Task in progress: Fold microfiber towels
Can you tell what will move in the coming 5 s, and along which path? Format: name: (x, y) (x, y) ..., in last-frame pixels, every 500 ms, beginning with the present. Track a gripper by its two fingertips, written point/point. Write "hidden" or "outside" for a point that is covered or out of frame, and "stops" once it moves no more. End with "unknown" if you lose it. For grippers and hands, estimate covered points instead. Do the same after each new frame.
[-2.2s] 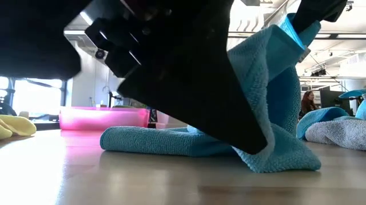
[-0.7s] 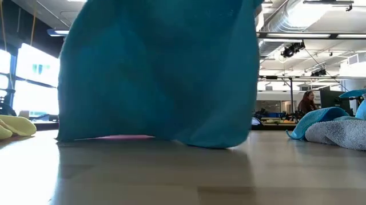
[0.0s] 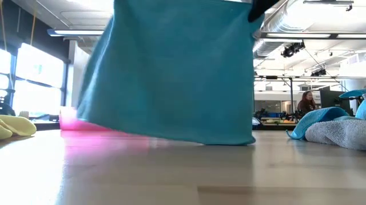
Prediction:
teal microfiber towel: (173, 71) (185, 64) (180, 96) (174, 108) (168, 120) (162, 127) (159, 131) (156, 135) stops
robot's left gripper: outside (121, 8)/(121, 8) (75, 45)/(75, 45) (26, 67)/(26, 67) (72, 81)/(72, 81) (82, 95)/(82, 95) (90, 105)/(90, 105) (99, 96)/(94, 101) (89, 70)/(85, 74) (84, 95)/(81, 95) (57, 126)/(54, 126)
robot's right gripper: (247, 23)/(247, 23) (248, 22)/(248, 22) (314, 80)/(314, 80) (333, 83)/(333, 83) (273, 101)/(273, 101) (256, 108)/(256, 108) (250, 117)/(250, 116) (271, 113)/(264, 109) (285, 119)/(279, 117) (263, 121)/(269, 126) (262, 126)/(272, 132)

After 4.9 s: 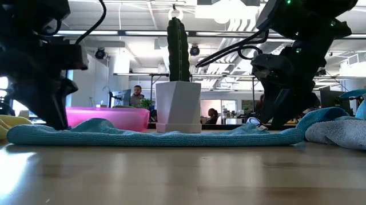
teal microfiber towel: (156, 136) (156, 136) (158, 136) (168, 136) (192, 131) (209, 123) (189, 124) (163, 128) (152, 129) (150, 130) (149, 132)
robot's left gripper: (60, 124)/(57, 124) (57, 122)/(54, 122) (53, 138)/(50, 139) (56, 137)/(54, 137) (58, 112)/(54, 111) (53, 102)/(49, 100) (65, 97)/(62, 96) (68, 100)/(65, 99) (72, 98)/(69, 98) (74, 98)/(71, 97) (75, 97)/(72, 97)
robot's right gripper: (261, 124)/(272, 130) (260, 142)/(270, 146) (255, 136)/(261, 141) (260, 139)/(261, 140) (291, 128)/(291, 128) (263, 78)/(263, 78) (208, 85)/(208, 85) (160, 97)/(160, 97) (147, 91)/(148, 92) (128, 75)/(140, 86) (189, 116)/(197, 115)

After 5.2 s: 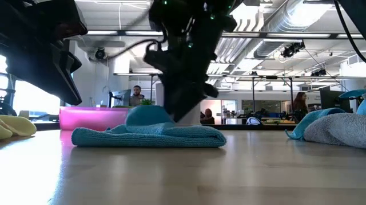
teal microfiber towel: (149, 133) (147, 134) (147, 134) (147, 134) (147, 134) (147, 134) (147, 134) (148, 134) (149, 134) (157, 135) (152, 135)
robot's left gripper: (75, 97)/(72, 97) (77, 96)/(74, 96) (96, 93)/(96, 91) (101, 109)/(110, 104) (96, 116)/(107, 111) (94, 119)/(107, 113) (96, 133)/(109, 127) (105, 131)/(119, 122) (112, 126)/(127, 117) (118, 139)/(130, 133) (123, 138)/(123, 138)
robot's right gripper: (164, 119)/(172, 122) (129, 84)/(138, 92) (168, 104)/(173, 107) (227, 85)/(227, 86) (267, 85)/(265, 91) (287, 82)/(282, 88) (300, 92)/(295, 99) (294, 95)/(292, 101) stops

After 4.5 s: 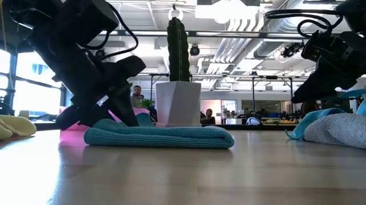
teal microfiber towel: (157, 135) (152, 135) (148, 125) (143, 116) (138, 106) (130, 96) (146, 88) (147, 88) (141, 91) (128, 96) (114, 105)
robot's left gripper: (118, 139)/(130, 133) (123, 138)/(123, 138) (123, 137)/(123, 137) (122, 125)/(122, 125) (134, 85)/(134, 85) (128, 76)/(128, 76) (146, 71)/(147, 71) (152, 58)/(153, 58) (142, 74)/(143, 74) (116, 80)/(117, 80) (101, 93)/(102, 93)

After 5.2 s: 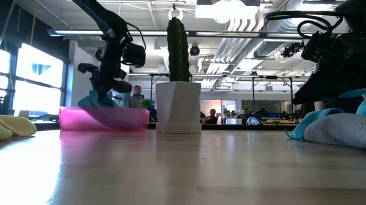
yellow microfiber towel: (11, 127) (11, 127) (11, 127) (11, 127) (11, 127) (11, 127) (11, 127) (11, 126) (10, 119) (49, 97) (85, 89)
robot's left gripper: (95, 97)/(95, 98) (89, 99)/(92, 101) (101, 80)/(110, 84) (91, 74)/(101, 78) (45, 63)/(47, 68) outside outside outside outside (106, 46)/(106, 46) outside

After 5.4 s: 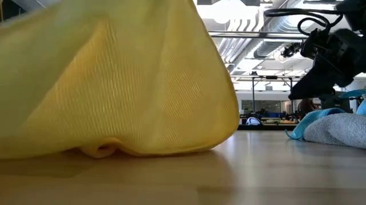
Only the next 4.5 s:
yellow microfiber towel: (114, 83) (133, 88) (153, 93) (157, 93) (146, 82) (144, 73) (139, 65) (136, 65) (137, 80) (192, 69)
robot's left gripper: outside (194, 9)/(194, 9) outside outside outside outside outside outside outside outside
robot's right gripper: (290, 91)/(288, 98) (282, 25)/(275, 37) (256, 31)/(249, 40) (206, 44)/(201, 49) (192, 83)/(189, 87) (192, 101)/(190, 104) (192, 101)/(190, 104) (194, 102)/(194, 102) (225, 49)/(225, 49) (231, 18)/(231, 18)

